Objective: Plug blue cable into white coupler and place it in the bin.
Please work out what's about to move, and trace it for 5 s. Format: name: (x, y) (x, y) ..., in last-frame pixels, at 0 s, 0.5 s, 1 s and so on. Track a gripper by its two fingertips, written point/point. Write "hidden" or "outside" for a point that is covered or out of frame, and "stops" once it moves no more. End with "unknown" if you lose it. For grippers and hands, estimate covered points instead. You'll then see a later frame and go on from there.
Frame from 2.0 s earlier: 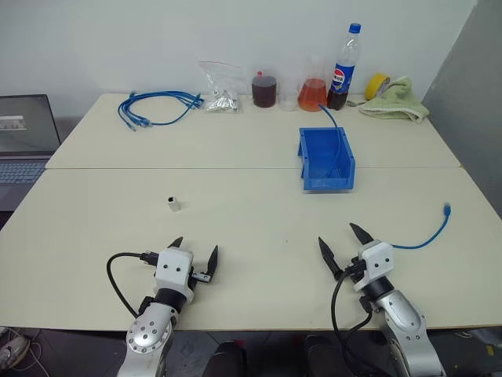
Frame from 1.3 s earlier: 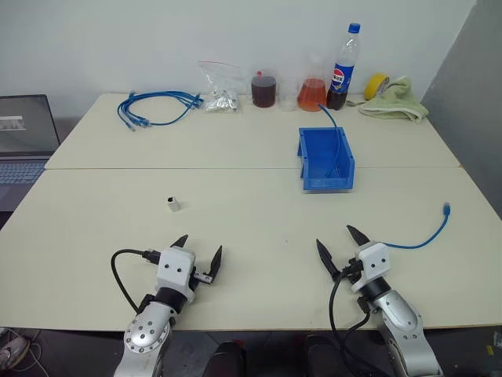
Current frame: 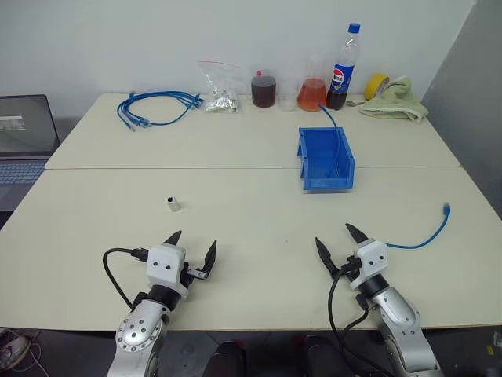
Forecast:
short blue network cable: (428, 240) (428, 240) (428, 240) (428, 240) (429, 239) (436, 238) (442, 237) (379, 241) (310, 251) stops
left gripper: (182, 230)/(217, 240) (184, 231)/(218, 241) (205, 221)/(234, 240) (248, 205)/(265, 238) (271, 214)/(278, 253) (271, 217)/(278, 255) (270, 219)/(277, 258) (240, 240)/(251, 274) (210, 259)/(225, 291) (212, 254)/(227, 286) (219, 249)/(234, 282)
right gripper: (315, 236)/(345, 223) (315, 236)/(345, 222) (323, 231)/(355, 219) (368, 214)/(407, 207) (421, 222)/(457, 219) (432, 221)/(452, 218) (442, 219)/(447, 218) (366, 234)/(369, 230) (288, 251)/(289, 247) (288, 254)/(286, 234) (296, 259)/(295, 222)

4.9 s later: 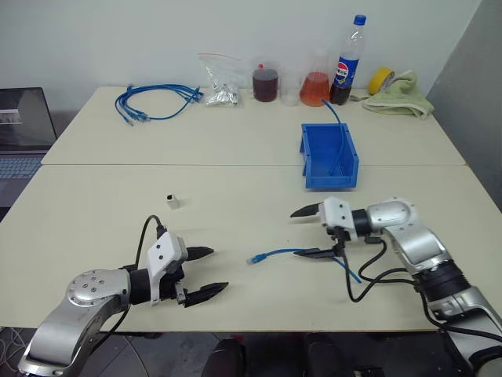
short blue network cable: (306, 251) (306, 251) (306, 251) (307, 251) (313, 248) (327, 226) (341, 205) (348, 201) (350, 203) (348, 206) (345, 207)
left gripper: (214, 251)/(229, 283) (237, 246)/(251, 277) (248, 250)/(256, 271) (257, 256)/(261, 266) (262, 255)/(265, 261) (267, 241)/(271, 247) (273, 226)/(276, 232) (275, 224)/(278, 231) (276, 226)/(278, 233) (276, 228)/(279, 235) (273, 230)/(278, 244)
right gripper: (293, 253)/(290, 216) (304, 278)/(311, 239) (304, 279)/(315, 240) (304, 279)/(317, 240) (300, 276)/(314, 239) (292, 263)/(305, 232) (284, 251)/(295, 225) (279, 241)/(288, 219) (276, 236)/(282, 217) (276, 229)/(279, 220) (276, 228)/(278, 221)

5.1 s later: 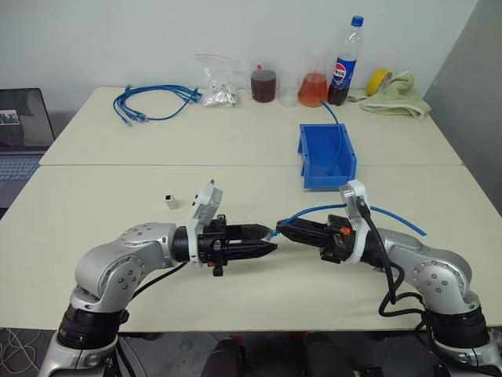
short blue network cable: (345, 207) (347, 207) (356, 214) (354, 216) (351, 215) (351, 216) (350, 216) (350, 216) (351, 217) (355, 220) (362, 225)
small white coupler: (172, 202) (172, 202) (170, 203) (169, 203) (169, 203) (169, 203) (169, 203) (169, 203) (169, 203) (197, 218) (241, 240)
left gripper: (272, 230)/(278, 247) (268, 226)/(275, 259) (223, 235)/(243, 261) (154, 210)/(187, 223) (147, 200)/(178, 211) (153, 197)/(179, 212) (157, 196)/(178, 214) (163, 196)/(181, 213) (171, 199)/(181, 208) (200, 215)/(208, 224) (242, 235)/(249, 247)
right gripper: (276, 228)/(278, 221) (278, 228)/(280, 221) (287, 233)/(290, 227) (287, 235)/(289, 228) (284, 234)/(286, 228) (283, 235)/(285, 228) (282, 235)/(284, 229) (282, 235)/(284, 229) (282, 235)/(285, 229) (285, 239)/(288, 233) (290, 245)/(293, 239)

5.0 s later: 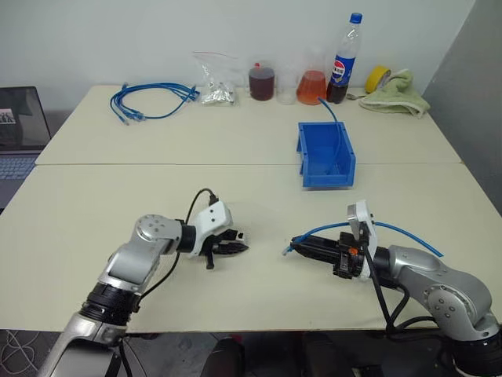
short blue network cable: (362, 225) (358, 225) (342, 214) (332, 208) (302, 207) (298, 206) (297, 206) (290, 205) (285, 207) (275, 210) (274, 214)
small white coupler: (241, 240) (245, 243) (246, 244) (246, 244) (248, 245) (248, 245) (248, 245) (248, 246) (246, 247) (242, 250) (241, 252)
left gripper: (242, 235)/(249, 247) (246, 239)/(253, 250) (248, 240)/(254, 251) (248, 240)/(255, 252) (249, 240)/(256, 253) (249, 240)/(256, 253) (249, 241)/(256, 253) (249, 242)/(256, 254) (247, 243)/(254, 255) (245, 245)/(253, 257) (243, 247)/(251, 258)
right gripper: (290, 245)/(293, 239) (286, 247)/(289, 241) (275, 241)/(276, 234) (265, 236)/(267, 229) (249, 236)/(249, 229) (247, 236)/(248, 229) (249, 237)/(249, 231) (245, 239)/(246, 232) (242, 241)/(243, 235) (238, 244)/(239, 238) (237, 247)/(238, 240)

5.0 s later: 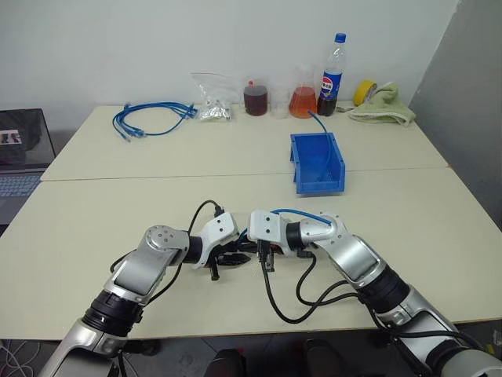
short blue network cable: (274, 214) (272, 214) (270, 216) (272, 214) (286, 206) (309, 194) (331, 171) (352, 149) (364, 132) (365, 142) (355, 182)
small white coupler: (241, 252) (239, 253) (238, 254) (238, 253) (246, 248) (259, 232) (281, 204) (302, 177) (314, 161) (316, 158) (319, 160)
left gripper: (243, 247)/(251, 258) (242, 248)/(250, 259) (241, 250)/(249, 261) (238, 247)/(247, 261) (235, 235)/(245, 258) (231, 220)/(244, 249) (247, 195)/(264, 222) (263, 169)/(284, 195) (272, 155)/(296, 179) (271, 161)/(295, 184) (239, 165)/(267, 183)
right gripper: (237, 247)/(238, 240) (235, 248)/(236, 242) (234, 250)/(235, 243) (235, 248)/(236, 242) (244, 241)/(245, 234) (260, 220)/(263, 214) (283, 188)/(286, 182) (306, 155)/(309, 150) (335, 128)/(342, 118) (385, 110)/(403, 93) (353, 152)/(386, 138)

